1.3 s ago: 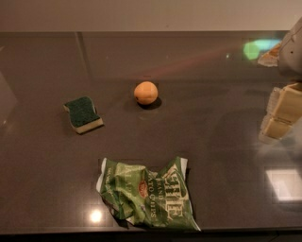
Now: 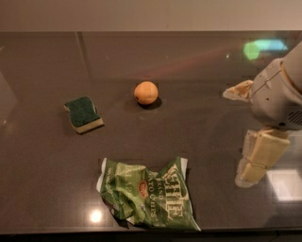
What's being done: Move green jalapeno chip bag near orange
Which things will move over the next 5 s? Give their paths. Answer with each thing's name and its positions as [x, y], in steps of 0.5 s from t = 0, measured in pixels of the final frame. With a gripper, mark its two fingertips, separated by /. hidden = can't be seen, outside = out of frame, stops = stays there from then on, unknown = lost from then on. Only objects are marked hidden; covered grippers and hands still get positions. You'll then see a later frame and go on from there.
green jalapeno chip bag: [148, 194] [148, 194] [148, 194] [148, 194] [148, 194] [144, 191] [142, 190] [145, 175] [147, 165] [159, 129] [171, 93]
robot gripper: [224, 94]/[241, 184] [203, 113]/[220, 206] [183, 132]/[199, 228] [175, 138]/[189, 233] [170, 142]/[183, 236] [166, 156]/[176, 227] [163, 176]/[168, 212] [166, 171]/[169, 195] [168, 164]/[170, 185] [179, 129]/[180, 149] [191, 94]/[191, 113]

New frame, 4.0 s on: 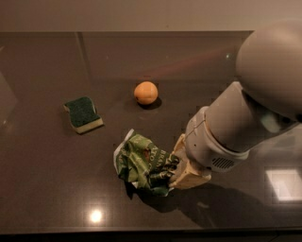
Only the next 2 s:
green jalapeno chip bag: [147, 165] [159, 129] [171, 93] [180, 67] [182, 60]
robot gripper: [168, 164]/[170, 185] [179, 129]/[180, 149] [191, 94]/[191, 113] [199, 68]/[198, 86] [201, 61]/[199, 78]

